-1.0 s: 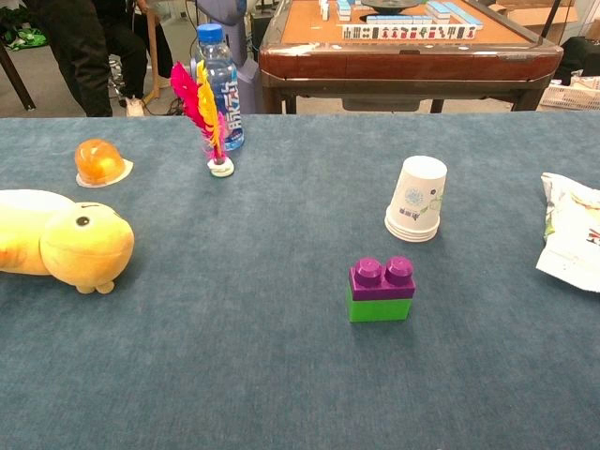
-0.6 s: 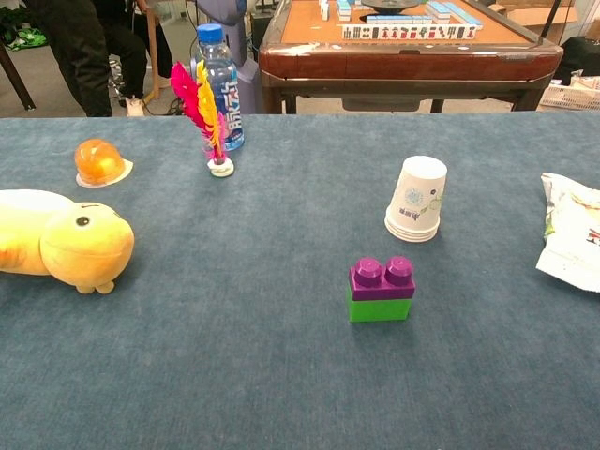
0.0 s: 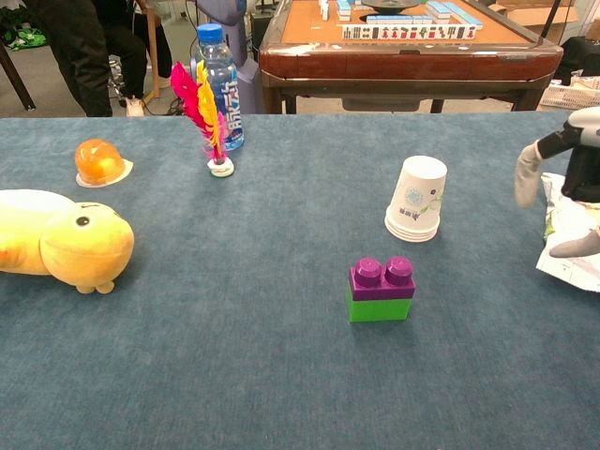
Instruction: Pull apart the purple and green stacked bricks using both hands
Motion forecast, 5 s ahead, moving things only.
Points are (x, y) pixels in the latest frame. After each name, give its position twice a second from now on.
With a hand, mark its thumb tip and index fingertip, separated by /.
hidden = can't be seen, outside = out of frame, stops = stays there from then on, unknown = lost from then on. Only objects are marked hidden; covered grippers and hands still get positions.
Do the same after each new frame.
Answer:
purple toy brick: (382, 279) (382, 279) (382, 279) (382, 279) (382, 279) (381, 278) (382, 269) (383, 222) (374, 128) (340, 52) (303, 24)
green toy brick: (379, 300) (379, 300) (379, 300) (379, 300) (379, 300) (379, 299) (379, 291) (379, 246) (369, 158) (334, 88) (296, 63)
left robot hand: outside outside outside outside outside outside outside outside (67, 113)/(90, 51) (124, 72)/(147, 22) (199, 56)/(213, 12)
right robot hand: (553, 252)/(525, 203) (480, 274)/(458, 230) (437, 285)/(419, 241) (417, 291)/(403, 248) (403, 297)/(393, 257) (396, 297)/(390, 261) (394, 289)/(391, 254) (396, 244)/(394, 207) (390, 154)/(386, 114) (356, 80)/(352, 40) (319, 52)/(313, 12)

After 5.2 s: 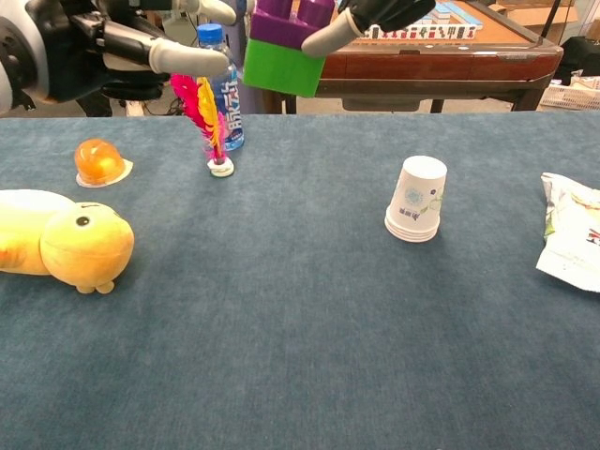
purple toy brick: (291, 20) (270, 26) (270, 30) (269, 34) (270, 32) (290, 30) (337, 104) (348, 163) (360, 131) stops
green toy brick: (284, 59) (264, 67) (264, 72) (263, 77) (262, 83) (261, 101) (264, 152) (314, 181) (370, 191) (377, 191) (377, 191)
left robot hand: (224, 64)/(232, 18) (249, 75)/(246, 32) (251, 83)/(241, 49) (255, 83)/(237, 55) (258, 90)/(234, 63) (257, 110)/(234, 82) (256, 155)/(243, 120) (226, 156)/(225, 102) (184, 143)/(186, 67) outside outside
right robot hand: (307, 47)/(300, 8) (286, 55)/(276, 18) (285, 60)/(276, 22) (285, 64)/(277, 26) (288, 63)/(280, 23) (307, 62)/(300, 20) (357, 106)/(347, 67) (397, 151)/(372, 107) (435, 153)/(404, 97) outside outside

